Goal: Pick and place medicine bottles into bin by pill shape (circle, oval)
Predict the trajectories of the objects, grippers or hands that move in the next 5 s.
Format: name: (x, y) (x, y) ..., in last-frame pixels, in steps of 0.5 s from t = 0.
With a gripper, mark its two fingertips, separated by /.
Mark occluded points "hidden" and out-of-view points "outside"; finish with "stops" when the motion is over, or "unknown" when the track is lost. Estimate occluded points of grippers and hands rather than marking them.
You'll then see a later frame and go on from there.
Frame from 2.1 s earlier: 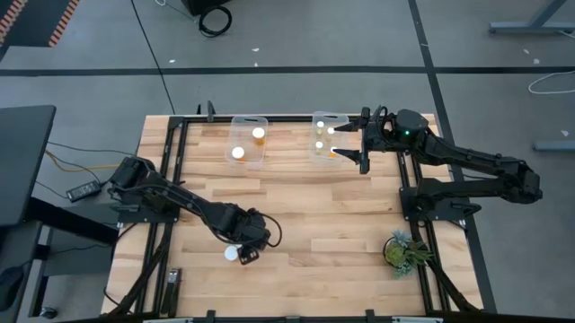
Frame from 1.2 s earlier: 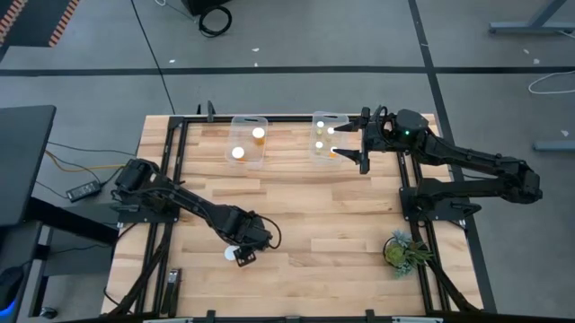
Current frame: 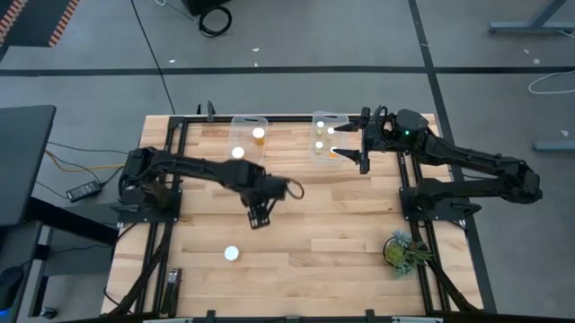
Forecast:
robot's left gripper: (257, 201)/(260, 213) (260, 165)/(265, 176) (251, 139)/(258, 149) (252, 141)/(259, 150) (252, 147)/(258, 156) (252, 147)/(258, 156) (252, 146)/(259, 158) (258, 136)/(265, 148) (259, 174)/(262, 189) (221, 207)/(223, 219) (213, 238)/(217, 252)

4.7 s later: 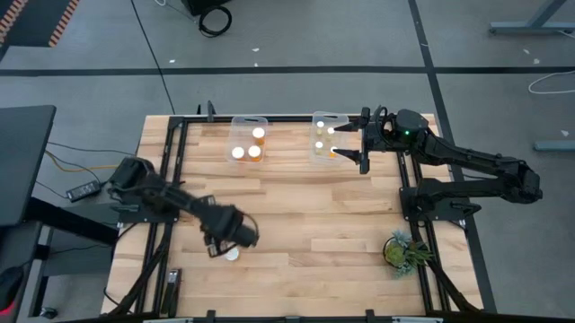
robot's left gripper: (206, 221)/(209, 232) (215, 242)/(219, 258) (223, 246)/(228, 265) (229, 246)/(233, 263) (232, 245)/(235, 257) (241, 232)/(243, 244) (256, 198)/(258, 210) (261, 159)/(264, 171) (246, 132)/(254, 142) (237, 126)/(246, 133) (235, 134)/(244, 141)

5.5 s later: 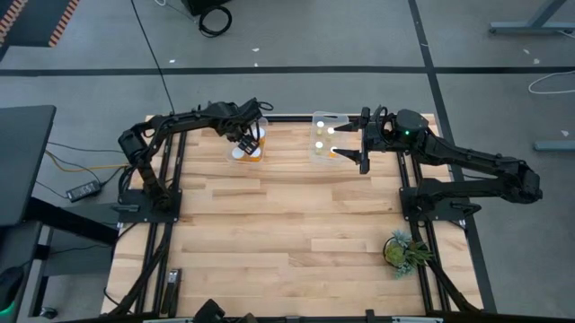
robot's left gripper: (236, 135)/(245, 142) (236, 134)/(246, 142) (245, 123)/(254, 133) (247, 127)/(253, 138) (235, 141)/(239, 152) (240, 159)/(243, 168) (237, 180)/(238, 187) (231, 184)/(231, 189) (230, 195)/(230, 198) stops
robot's right gripper: (333, 149)/(334, 130) (333, 149)/(334, 130) (334, 151)/(335, 131) (352, 156)/(351, 135) (353, 153)/(352, 132) (347, 153)/(347, 133) (348, 153)/(348, 132) (348, 153)/(348, 133) (348, 154)/(347, 133) (343, 170)/(341, 153) (348, 175)/(349, 159)

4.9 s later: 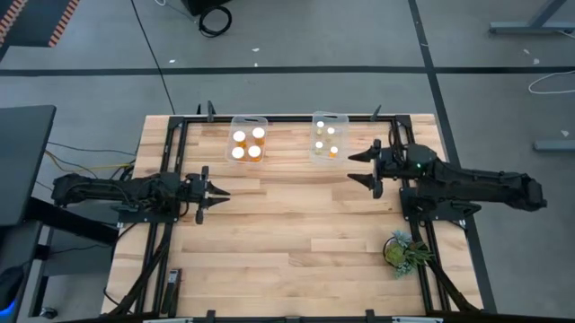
robot's right gripper: (347, 173)/(347, 157) (349, 183)/(350, 168) (348, 195)/(349, 180) stops

